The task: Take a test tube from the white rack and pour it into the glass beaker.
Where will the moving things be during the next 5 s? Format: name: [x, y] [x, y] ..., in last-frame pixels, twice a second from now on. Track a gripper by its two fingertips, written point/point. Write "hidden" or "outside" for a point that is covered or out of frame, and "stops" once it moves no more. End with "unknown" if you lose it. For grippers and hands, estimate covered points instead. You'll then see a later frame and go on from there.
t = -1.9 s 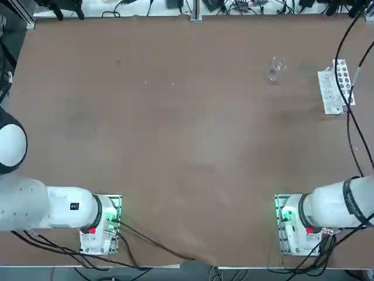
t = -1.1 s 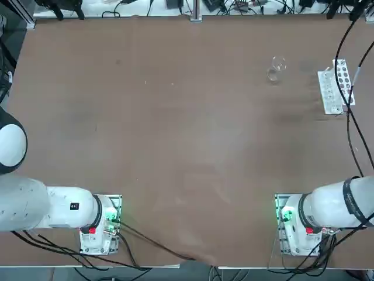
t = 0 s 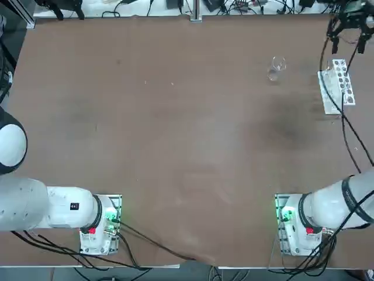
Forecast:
right gripper: [334, 53]/[361, 53] [338, 65]/[359, 66] [333, 74]/[353, 75] [329, 83]/[348, 83] [326, 88]/[345, 88] [326, 88]/[344, 88] [326, 88]/[344, 88] [326, 89]/[342, 89] [329, 90]/[338, 90] [330, 91]/[336, 91] [331, 91]/[335, 91]

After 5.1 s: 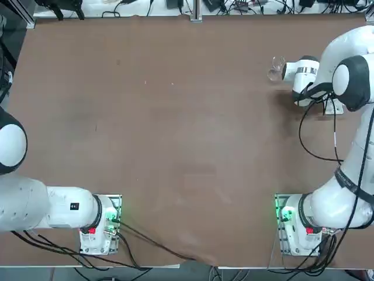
clear glass test tube: hidden hidden hidden [330, 72] [315, 60] [282, 59] [278, 58] [272, 60] [268, 64] [269, 66] [269, 67]
right gripper: [331, 91]/[334, 91] [333, 88]/[336, 88] [336, 79]/[339, 79] [335, 65]/[338, 66] [320, 54]/[323, 55] [289, 53]/[291, 54] [285, 53]/[288, 54] [281, 56]/[283, 57] [278, 60]/[280, 62] [278, 62]/[280, 64] [277, 64]/[279, 66]

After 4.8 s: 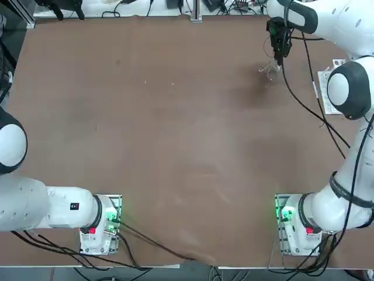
clear glass test tube: [269, 66] [269, 67] [269, 68] [269, 68] [270, 68] [271, 67] [273, 67] [276, 65] [285, 63] [308, 65] [332, 68]
right gripper: [278, 63]/[280, 66] [277, 64]/[279, 67] [275, 65]/[277, 69] [274, 66]/[276, 71] [274, 65]/[276, 71] [274, 65]/[277, 70] [276, 64]/[278, 70] [279, 63]/[282, 68] [292, 61]/[294, 65] [317, 64]/[319, 67] [339, 63]/[341, 65]

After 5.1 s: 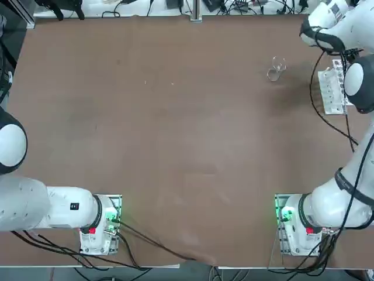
clear glass test tube: [337, 68] [339, 75] [337, 78] [335, 80] [333, 81] [332, 82] [332, 84] [330, 87] [329, 90] stops
right gripper: [344, 62]/[346, 64] [344, 68]/[347, 69] [342, 71]/[345, 72] [340, 73]/[343, 74] [337, 75]/[340, 76] [335, 75]/[338, 77] [335, 78]/[338, 79] [333, 81]/[336, 82] [331, 85]/[334, 86] [328, 85]/[335, 88] [323, 82]/[339, 87]

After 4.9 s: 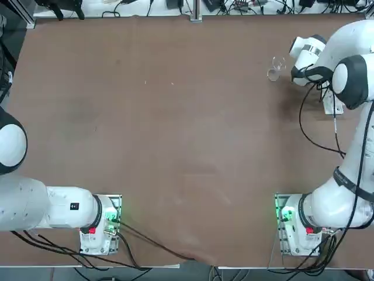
right gripper: [323, 84]/[339, 88] [321, 77]/[339, 82] [319, 70]/[338, 74] [316, 69]/[335, 72] [316, 70]/[335, 72] [318, 69]/[337, 72] [320, 69]/[338, 71] [320, 69]/[337, 71] [321, 70]/[334, 71] [324, 70]/[330, 71] [325, 70]/[328, 70]

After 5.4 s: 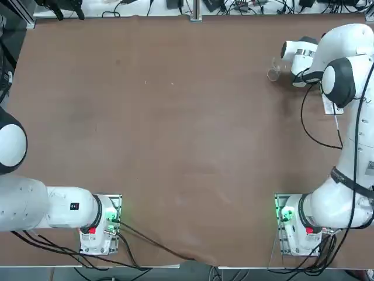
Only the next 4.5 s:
clear glass test tube: hidden hidden hidden hidden hidden hidden [309, 49] [286, 53] [274, 56] [265, 60]
right gripper: [325, 70]/[328, 70] [326, 69]/[329, 69] [326, 68]/[329, 69] [329, 62]/[332, 62] [332, 55]/[335, 55] [330, 48]/[333, 49] [316, 45]/[318, 47] [294, 50]/[297, 53] [283, 54]/[285, 56] [275, 58]/[277, 61]

